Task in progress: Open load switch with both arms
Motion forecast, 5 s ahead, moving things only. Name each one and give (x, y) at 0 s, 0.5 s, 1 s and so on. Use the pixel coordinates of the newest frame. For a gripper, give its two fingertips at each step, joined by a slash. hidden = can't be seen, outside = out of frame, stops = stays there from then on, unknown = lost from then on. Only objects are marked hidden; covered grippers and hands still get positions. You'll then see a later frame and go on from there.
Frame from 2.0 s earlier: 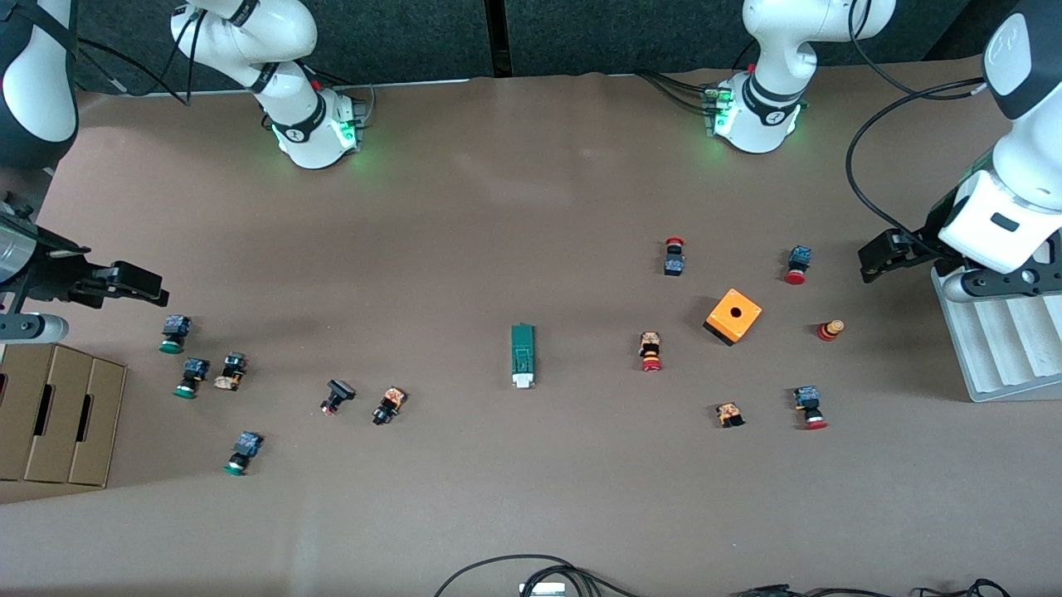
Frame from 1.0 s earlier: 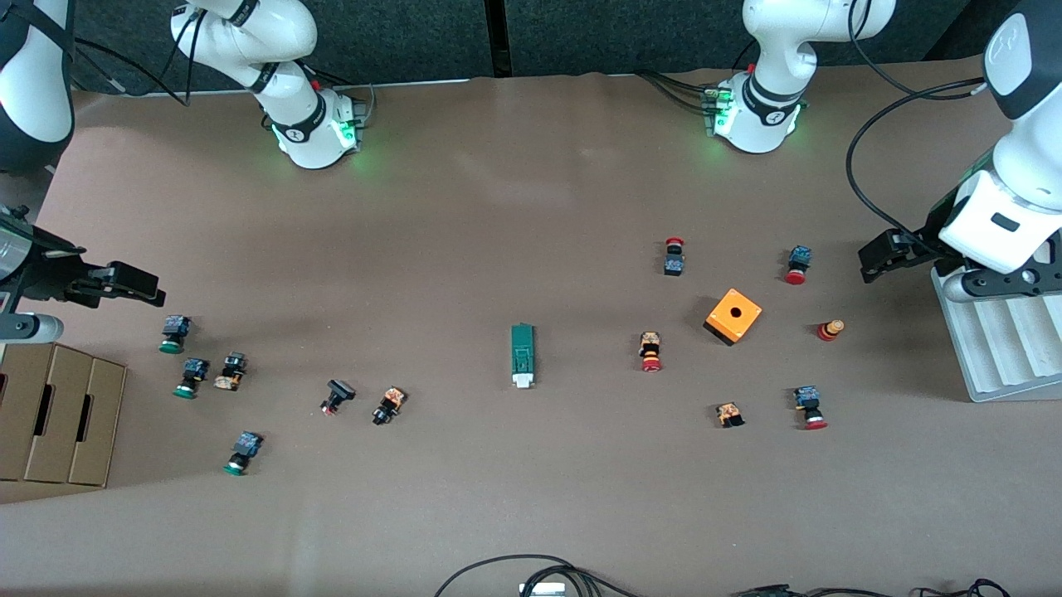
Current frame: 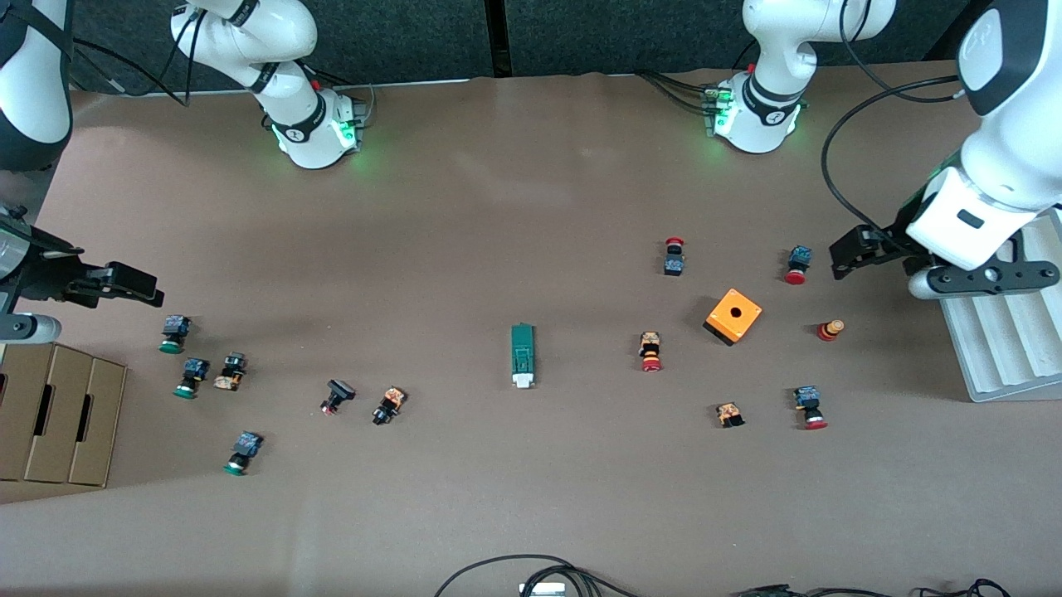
robot's left gripper: (839, 275)/(904, 271) (773, 275)/(835, 266) (677, 281)/(735, 269) (585, 292)/(642, 284) (544, 306)/(598, 303) (528, 321)/(577, 317) (513, 342)/(560, 340) (506, 344)/(551, 343) (506, 346)/(547, 344) (502, 341)/(540, 339) (503, 338)/(537, 336)
robot's right gripper: (99, 302)/(159, 302) (100, 303)/(160, 302) (103, 305)/(163, 301) (123, 316)/(181, 306) (137, 329)/(191, 304) (150, 357)/(195, 319) (153, 376)/(193, 330) (181, 390)/(218, 340) (254, 412)/(281, 360) (312, 413)/(332, 361) (384, 415)/(395, 364)

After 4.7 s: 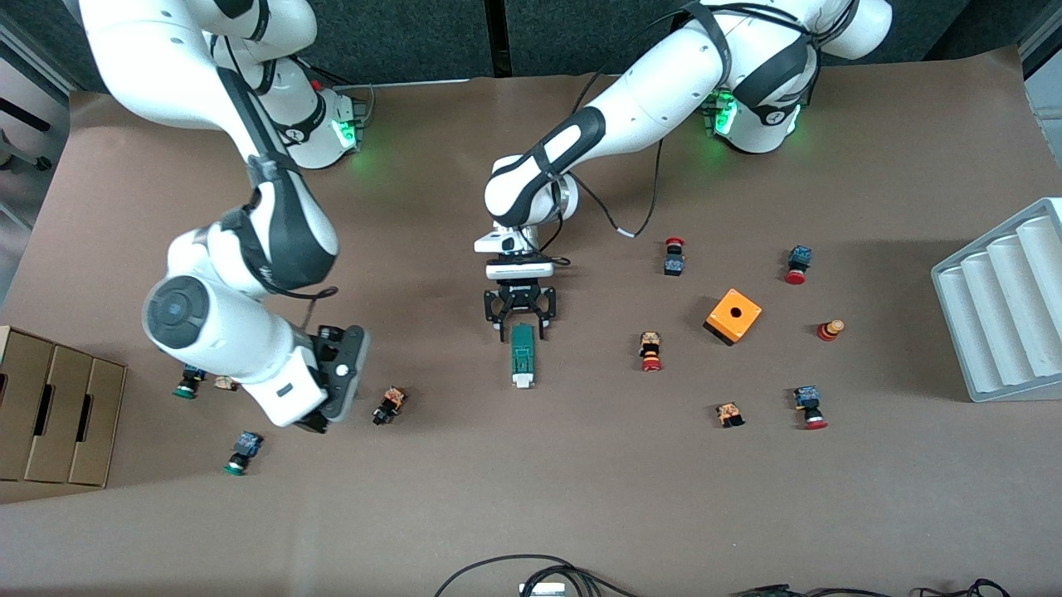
robot's right gripper: (337, 416)/(353, 363) (410, 414)/(418, 365) (450, 427)/(457, 380) (483, 423)/(488, 380) (504, 415)/(507, 377) (515, 411)/(518, 379) stops

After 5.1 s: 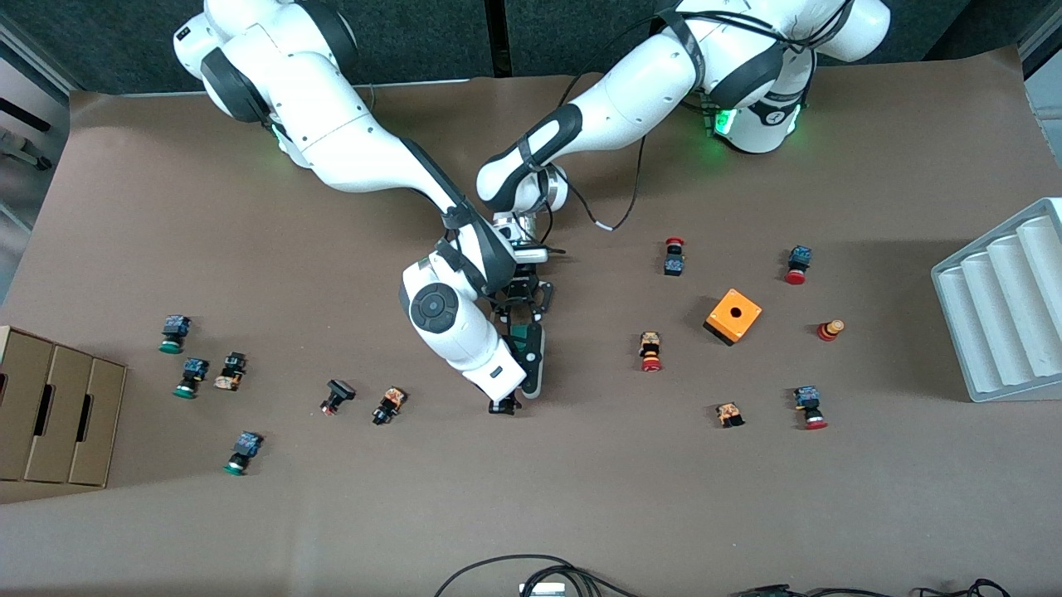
robot's right gripper: (516, 406)/(519, 378) (517, 404)/(519, 377) (517, 399)/(519, 376) (517, 397)/(519, 375) (519, 392)/(520, 375) (520, 391)/(521, 375) stops

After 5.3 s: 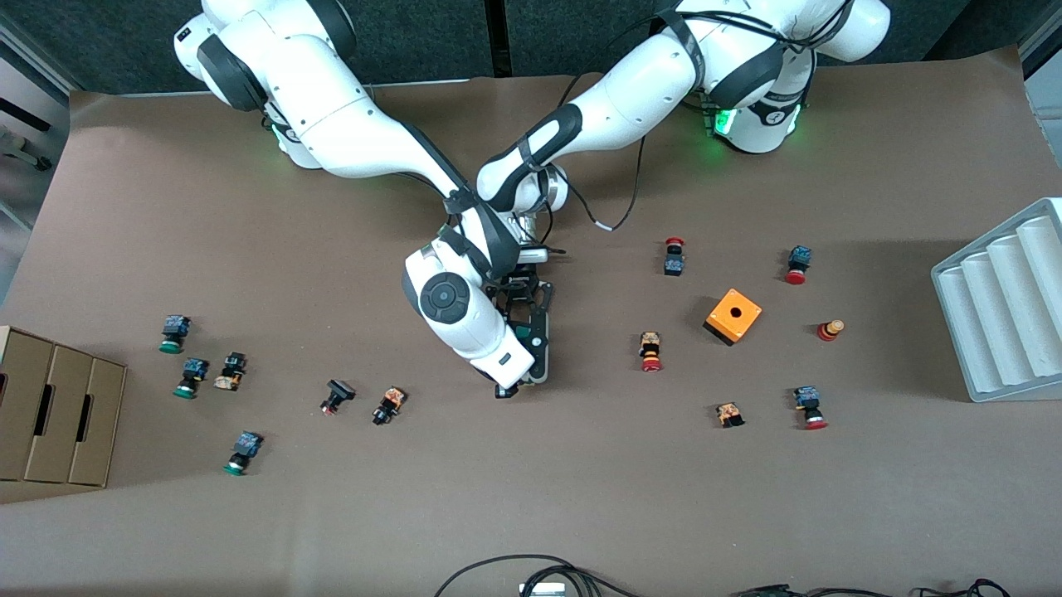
robot's right gripper: (518, 383)/(519, 369) (518, 383)/(518, 369) (518, 380)/(519, 367) (520, 373)/(521, 359) (521, 367)/(521, 353) (519, 364)/(520, 350) (519, 363)/(520, 349) (520, 362)/(521, 348) (519, 359)/(520, 345) stops

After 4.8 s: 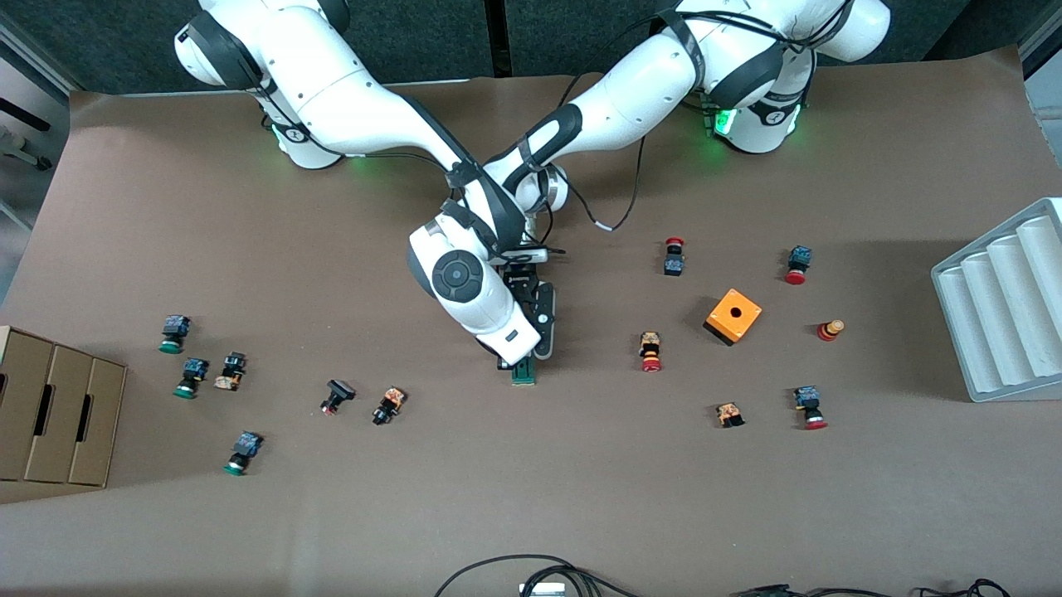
robot's right gripper: (518, 353)/(519, 339) (516, 349)/(517, 335) (515, 344)/(517, 331) (515, 342)/(517, 329) (516, 341)/(517, 328) (516, 342)/(517, 329) (516, 342)/(518, 329) (516, 342)/(518, 329) (516, 343)/(518, 330) (516, 348)/(519, 327) (518, 355)/(525, 315)

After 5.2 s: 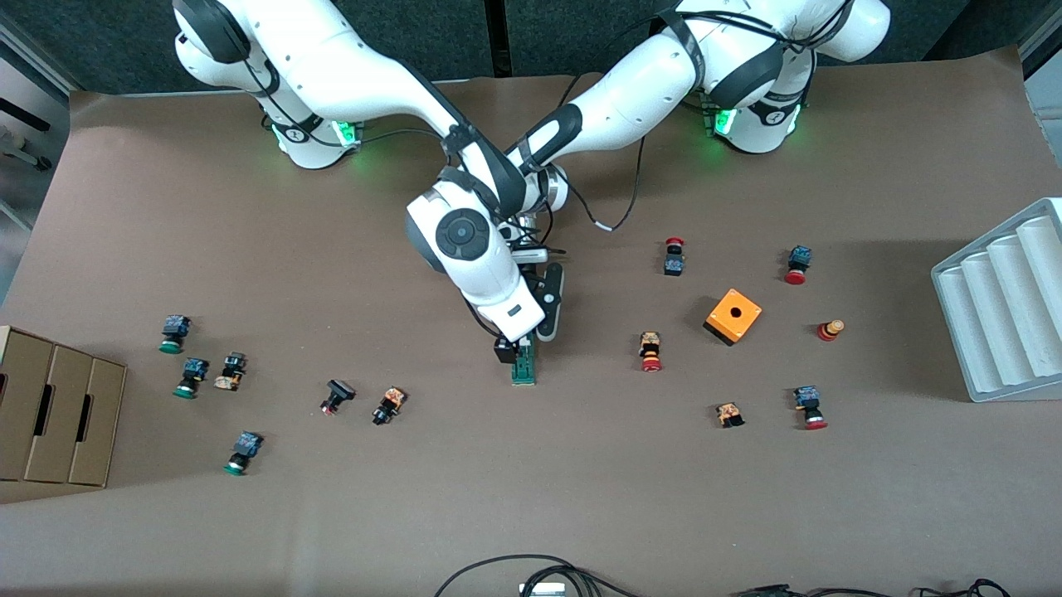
robot's left gripper: (511, 336)/(532, 335) (503, 337)/(544, 334) (498, 333)/(540, 329) (497, 322)/(539, 314) (505, 307)/(544, 302) (524, 295)/(557, 297) (563, 289)/(600, 305) (614, 302)/(666, 327) (740, 307)/(803, 319) (835, 282)/(903, 282) (855, 281)/(923, 279)
robot's right gripper: (517, 354)/(524, 310) (505, 344)/(522, 298) (476, 360)/(506, 314) (432, 347)/(476, 305) (327, 352)/(380, 319) (232, 349)/(287, 326) (160, 335)/(221, 318) (74, 329)/(137, 323) (82, 329)/(145, 322) (74, 324)/(133, 322) (75, 302)/(137, 301)

